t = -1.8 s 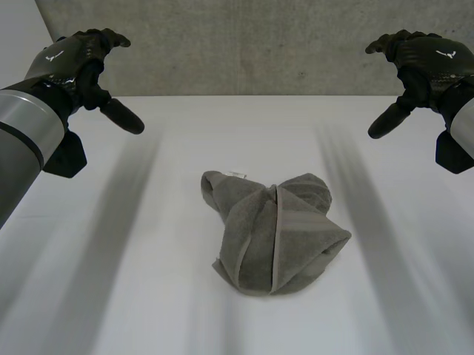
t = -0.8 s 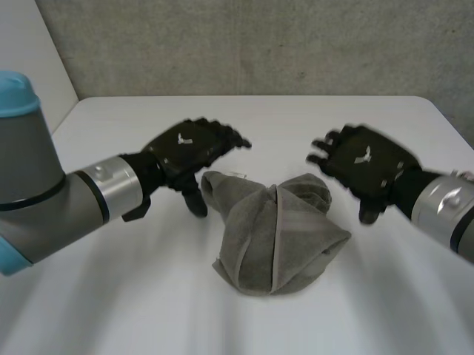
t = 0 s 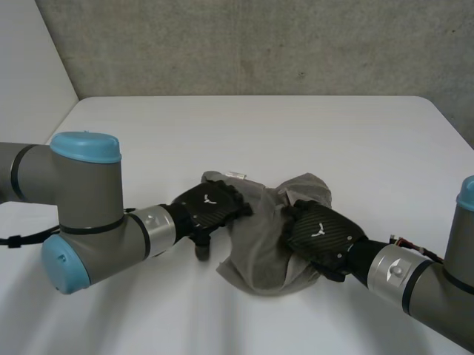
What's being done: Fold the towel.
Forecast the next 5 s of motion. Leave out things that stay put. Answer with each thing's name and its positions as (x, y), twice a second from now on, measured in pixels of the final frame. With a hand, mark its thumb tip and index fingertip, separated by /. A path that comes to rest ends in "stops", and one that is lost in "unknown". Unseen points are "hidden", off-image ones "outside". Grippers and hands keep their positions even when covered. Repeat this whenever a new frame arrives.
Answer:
gray towel: (273, 229) (273, 231) (272, 231) (271, 231) (270, 232) (269, 232) (269, 232) (274, 232) (256, 198) (179, 77) (225, 163)
left robot hand: (203, 257)/(249, 212) (155, 279)/(201, 220) (162, 268)/(212, 217) (169, 257)/(222, 213) (189, 256)/(241, 210) (202, 239)/(251, 206) (205, 233)/(248, 210) (188, 211)/(213, 193) (148, 164)/(156, 147) (74, 81)/(72, 49) (139, 184)/(145, 148)
right robot hand: (320, 271)/(284, 241) (333, 253)/(304, 223) (334, 255)/(304, 225) (335, 258)/(305, 227) (330, 267)/(299, 235) (329, 268)/(298, 237) (328, 269)/(297, 239) (329, 246)/(302, 222) (338, 188)/(319, 167) (368, 67)/(361, 35) (366, 181)/(336, 130)

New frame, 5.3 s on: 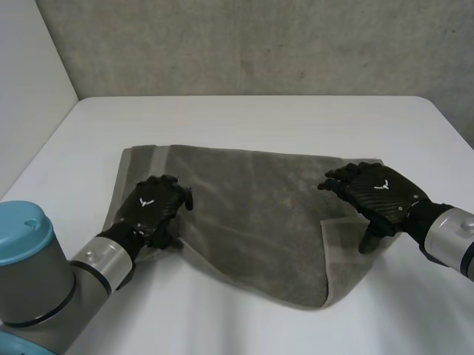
gray towel: (252, 215) (247, 218) (247, 219) (246, 216) (244, 211) (243, 207) (238, 208) stops
left robot hand: (179, 246)/(189, 207) (150, 279)/(168, 235) (131, 293)/(147, 249) (135, 292)/(150, 250) (132, 287)/(146, 246) (128, 282)/(140, 242) (100, 282)/(113, 244) (98, 281)/(108, 250) (103, 276)/(112, 254) (100, 272)/(111, 233) (100, 276)/(112, 239)
right robot hand: (364, 249)/(321, 187) (372, 252)/(330, 192) (372, 257)/(319, 218) (364, 232)/(332, 211) (378, 211)/(360, 197) (399, 199)/(388, 184) (405, 196)/(394, 181) (404, 195)/(393, 180) (405, 196)/(395, 182) (411, 194)/(402, 183) (411, 195)/(402, 184)

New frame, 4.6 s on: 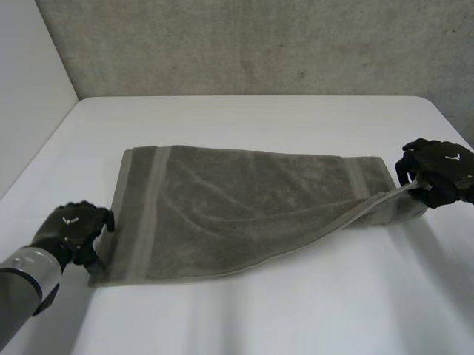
left robot hand: (99, 271)/(111, 229) (100, 277)/(112, 241) (101, 283)/(113, 254) (97, 283)/(107, 248) (95, 291)/(106, 255) (97, 297)/(108, 263) (99, 292)/(109, 266) (101, 285)/(108, 268) (98, 287)/(107, 261) stops
right robot hand: (413, 194)/(404, 183) (410, 195)/(401, 184) (408, 197)/(399, 185) (408, 197)/(398, 185) (407, 197)/(397, 186) (405, 198)/(395, 186) stops

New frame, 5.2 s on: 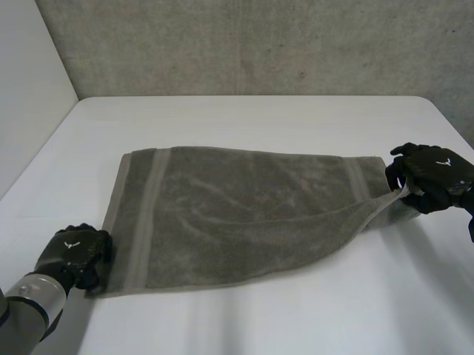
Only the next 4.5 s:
gray towel: (237, 215) (237, 215) (237, 215) (237, 214) (245, 209) (249, 213) stops
left robot hand: (95, 285)/(107, 260) (86, 291)/(92, 254) (93, 288)/(99, 261) (91, 273)/(99, 252) (85, 249)/(94, 228) (117, 302)/(130, 260) (118, 300)/(131, 269) (121, 292)/(132, 270) (112, 274)/(121, 254) (94, 250)/(104, 227)
right robot hand: (404, 199)/(393, 187) (401, 199)/(391, 187) (401, 199)/(391, 187) (405, 197)/(395, 185) (438, 187)/(427, 175) (436, 194)/(424, 181) (430, 200)/(416, 186) (430, 200)/(416, 186) (436, 199)/(423, 186) (447, 197)/(435, 184)

